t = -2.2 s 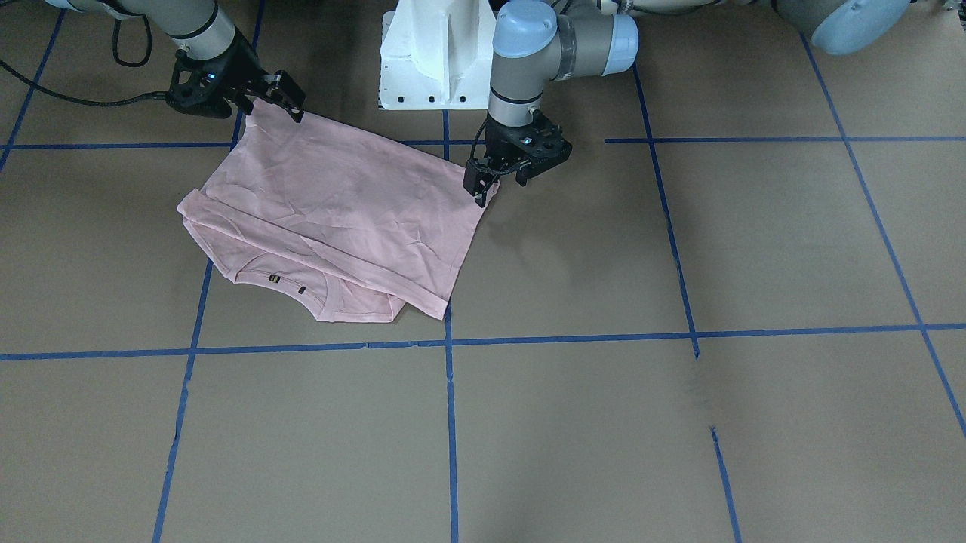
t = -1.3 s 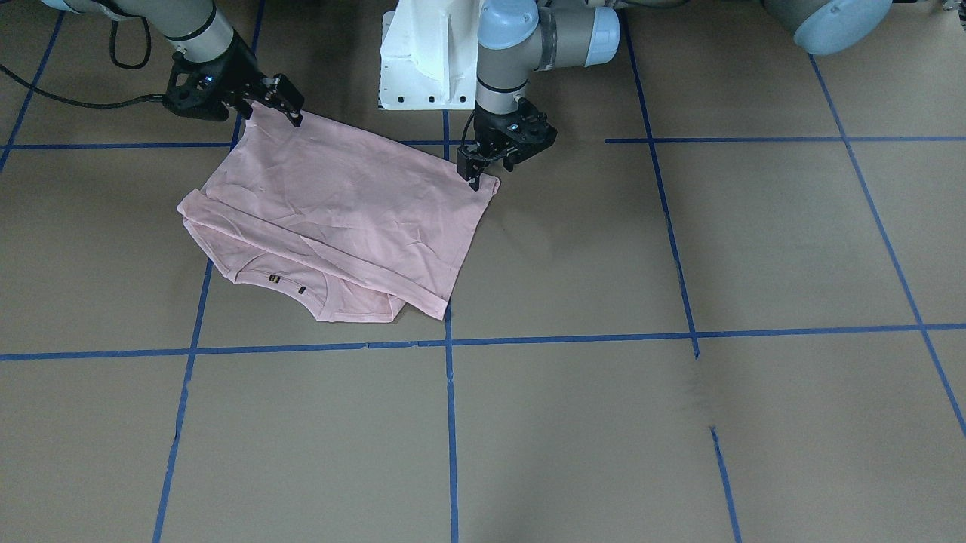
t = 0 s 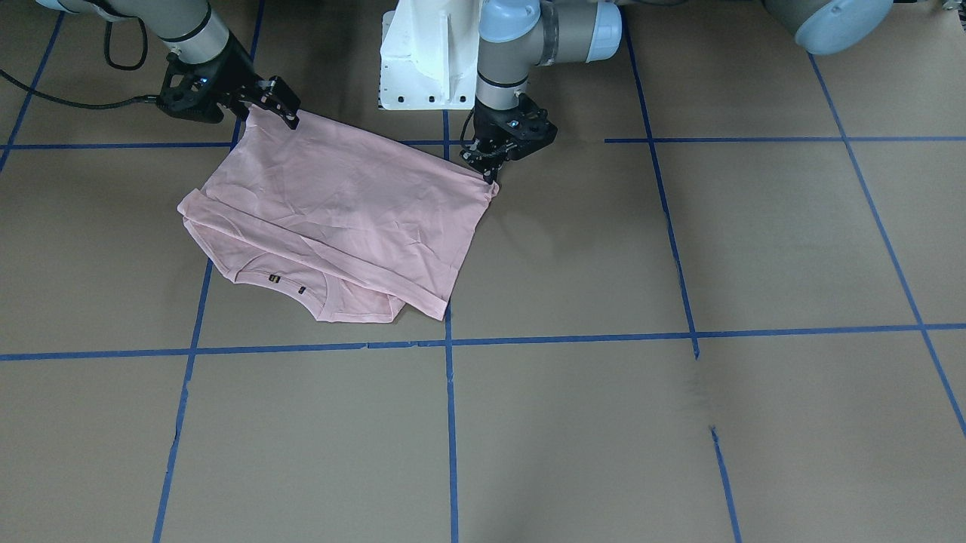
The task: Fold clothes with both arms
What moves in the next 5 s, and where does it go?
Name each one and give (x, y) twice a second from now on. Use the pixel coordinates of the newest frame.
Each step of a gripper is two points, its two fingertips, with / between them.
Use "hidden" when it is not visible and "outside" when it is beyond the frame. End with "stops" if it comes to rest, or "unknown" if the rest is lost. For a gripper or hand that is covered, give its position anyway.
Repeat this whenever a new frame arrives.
pink t-shirt: (338, 219) (366, 234) (394, 251) (415, 287) (426, 303) (431, 310) (436, 317) stops
robot's left gripper: (495, 192)/(494, 192) (522, 230)/(521, 230) (544, 302)/(544, 302) (540, 388)/(539, 388) (540, 418)/(539, 418) (551, 433)/(546, 434) (566, 396)/(514, 406) (552, 289)/(507, 306) (535, 188)/(499, 210) (526, 172)/(493, 195) (524, 174)/(495, 194)
robot's right gripper: (295, 128)/(249, 121) (293, 131)/(247, 124) (306, 132)/(259, 128) (307, 135)/(260, 131) (313, 145)/(266, 141) (323, 158)/(277, 153) (334, 176)/(286, 170) (340, 195)/(293, 187) stops

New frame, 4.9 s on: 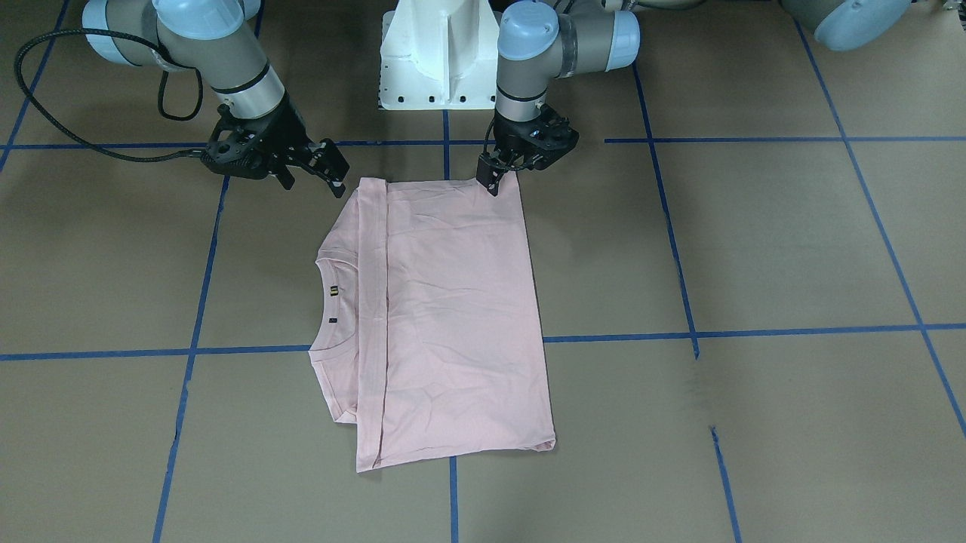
robot's left gripper: (525, 174)/(494, 195) (523, 173)/(495, 193) (517, 174)/(496, 188) (503, 176)/(502, 176) stops
robot's right gripper: (342, 196)/(295, 189) (341, 193)/(294, 187) (341, 193)/(294, 187) (341, 193)/(293, 187) (351, 195)/(307, 185) (368, 195)/(327, 181) (379, 205)/(340, 188) (379, 205)/(340, 188) (373, 199)/(338, 184) (373, 201)/(337, 185) (381, 205)/(345, 189)

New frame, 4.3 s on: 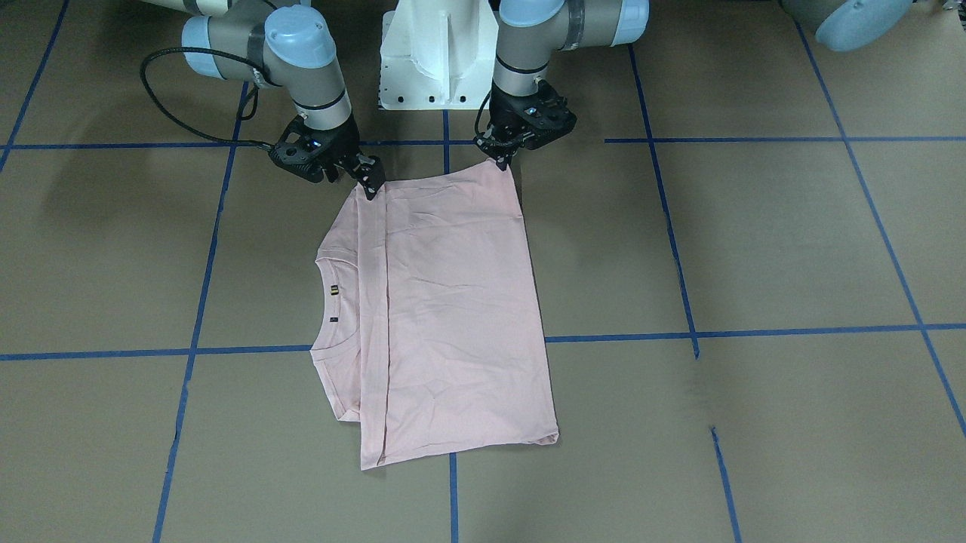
pink t-shirt: (439, 315) (439, 315) (439, 315) (438, 314) (436, 312) (435, 310) (438, 303) (448, 264) (454, 250) (456, 262) (458, 274)
robot's left gripper: (503, 170)/(502, 171) (503, 170)/(502, 170) (503, 170)/(502, 171) (503, 170)/(502, 171) (503, 170)/(502, 171) (502, 170)/(501, 170) (504, 163)/(504, 164) (510, 110)/(509, 110) (512, 92)/(511, 93) (521, 127)/(520, 127) (531, 180)/(530, 180)
robot's right gripper: (373, 200)/(337, 184) (378, 203)/(343, 187) (381, 205)/(345, 189) (376, 206)/(342, 191) (367, 204)/(350, 196) (361, 200)/(359, 199) (364, 191)/(362, 190) (367, 158)/(365, 158) (376, 133)/(374, 132) (377, 162)/(375, 162) (387, 219)/(385, 218)

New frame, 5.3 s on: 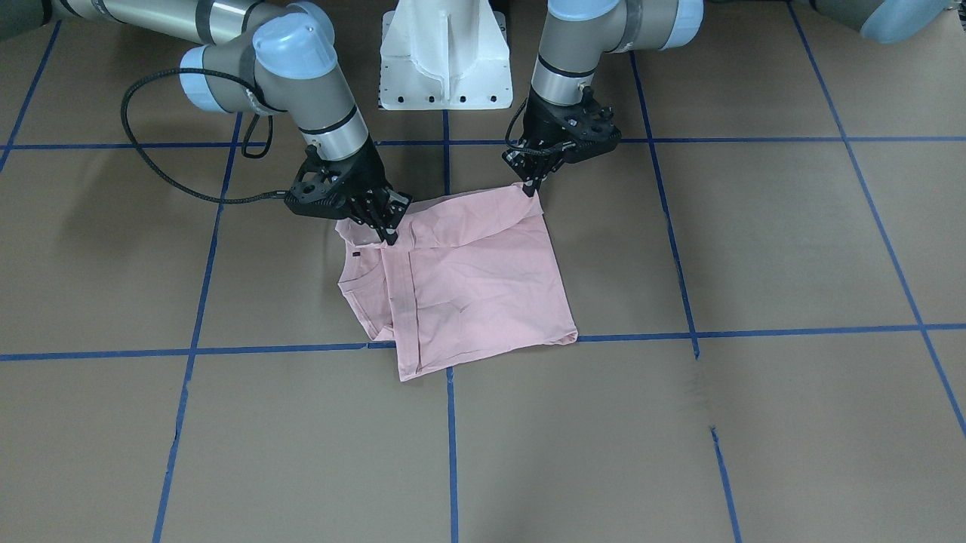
pink t-shirt: (459, 281) (464, 293) (465, 302) stops
robot's left gripper: (530, 196)/(529, 197) (547, 232)/(546, 233) (592, 326)/(566, 336) (626, 331)/(577, 349) (734, 303)/(677, 313) (916, 252)/(842, 254) outside outside outside outside outside
robot's right gripper: (395, 244)/(392, 243) (389, 281)/(387, 281) (418, 386)/(394, 377) (405, 423)/(347, 401) (206, 408)/(140, 393) outside outside outside outside outside outside

